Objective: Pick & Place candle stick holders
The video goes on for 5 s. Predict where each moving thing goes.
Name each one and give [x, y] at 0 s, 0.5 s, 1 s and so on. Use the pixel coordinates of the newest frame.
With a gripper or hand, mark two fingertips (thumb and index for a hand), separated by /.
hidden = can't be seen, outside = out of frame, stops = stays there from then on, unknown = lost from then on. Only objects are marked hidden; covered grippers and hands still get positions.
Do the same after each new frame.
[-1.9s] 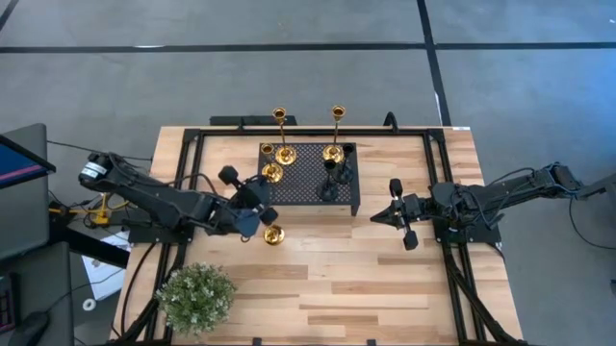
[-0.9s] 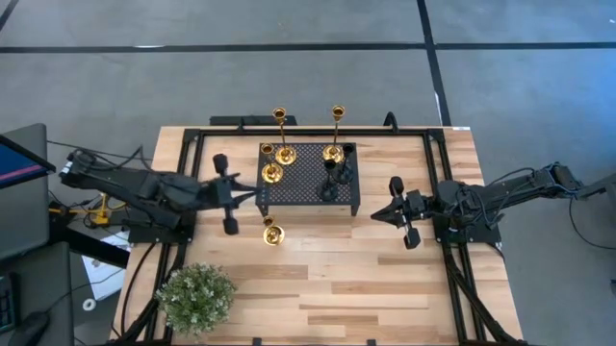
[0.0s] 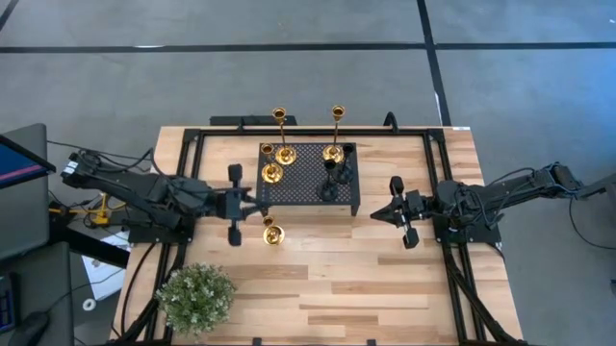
robot's left gripper: [269, 201]/[269, 201] [262, 221]/[262, 221] [249, 216]/[249, 216] [260, 235]/[260, 235] [267, 228]/[267, 229] [262, 241]/[262, 242] [261, 243]/[261, 243] [261, 249]/[261, 249] [268, 249]/[268, 249] [261, 237]/[261, 237] [260, 230]/[260, 230]

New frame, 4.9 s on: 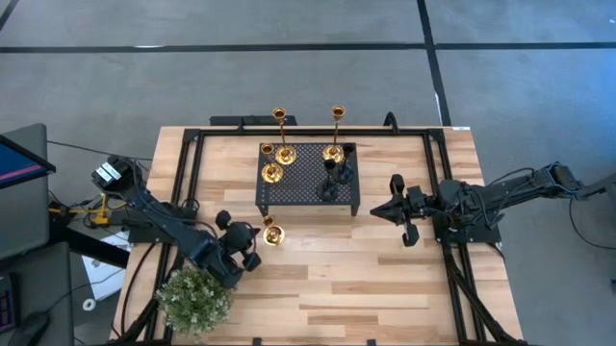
short gold candlestick holder: [272, 232] [272, 232] [272, 232] [272, 232] [272, 232] [272, 231] [271, 231] [278, 220] [284, 209] [291, 198] [291, 184]
robot's left gripper: [259, 230]/[259, 230] [260, 232]/[260, 232] [264, 229]/[264, 230] [263, 230]/[267, 236] [269, 226]/[275, 236] [270, 218]/[277, 228] [273, 225]/[275, 227] [277, 238]/[277, 238] [285, 239]/[285, 240] [291, 193]/[292, 194] [292, 176]/[293, 177]

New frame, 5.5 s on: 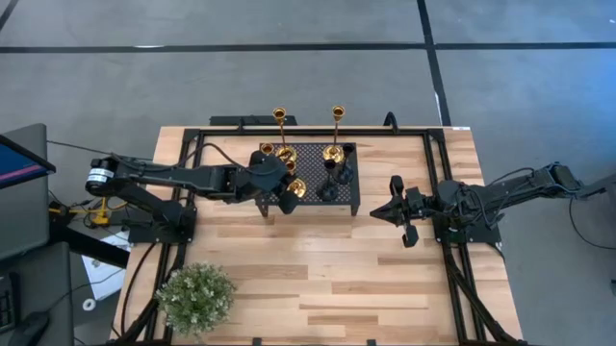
robot's left gripper: [294, 174]/[295, 175] [297, 174]/[297, 175] [300, 173]/[302, 176] [300, 173]/[303, 179] [298, 173]/[304, 181] [290, 177]/[294, 185] [289, 200]/[291, 209] [275, 227]/[275, 229] [277, 230]/[277, 231] [273, 226]/[273, 227] [244, 222]/[244, 223]
robot's right gripper: [370, 214]/[370, 214] [370, 214]/[370, 214] [370, 214]/[370, 214] [370, 215]/[370, 215] [370, 216]/[370, 216] [370, 215]/[370, 215] [370, 215]/[370, 215] [370, 215]/[370, 215] [370, 215]/[370, 215] [370, 210]/[370, 210] [379, 200]/[379, 200]

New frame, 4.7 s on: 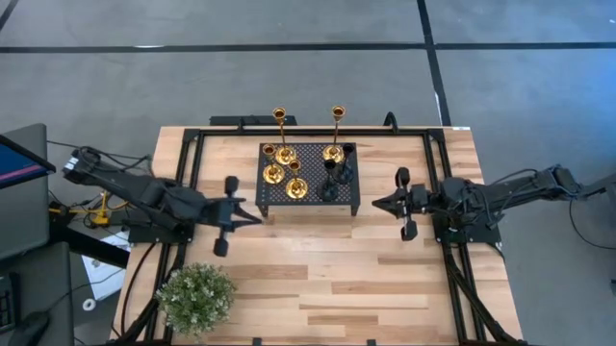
robot's left gripper: [262, 221]/[261, 222] [239, 219]/[238, 219] [234, 219]/[234, 219] [236, 222]/[236, 222] [236, 222]/[236, 222] [236, 222]/[236, 222] [236, 222]/[236, 222] [236, 222]/[236, 222] [236, 222]/[236, 222] [237, 218]/[236, 218] [232, 216]/[232, 216]
robot's right gripper: [372, 204]/[372, 204] [385, 199]/[385, 199] [398, 196]/[398, 196] [404, 197]/[404, 197] [407, 192]/[407, 192] [402, 196]/[402, 196] [395, 201]/[395, 201] [392, 206]/[392, 206] [388, 213]/[388, 213] stops

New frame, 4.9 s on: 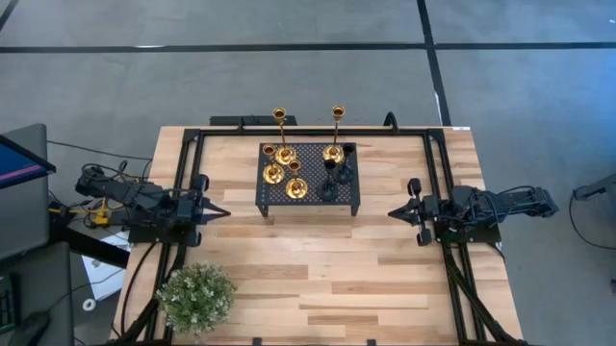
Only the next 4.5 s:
human hand: outside outside outside outside outside outside [4, 342]/[16, 325] [6, 341]/[21, 323] [8, 340]/[26, 321] [10, 339]/[29, 319]
robot's left gripper: [232, 215]/[232, 215] [234, 235]/[234, 235] [236, 243]/[236, 243] [236, 243]/[236, 244] [238, 245]/[238, 246] stops

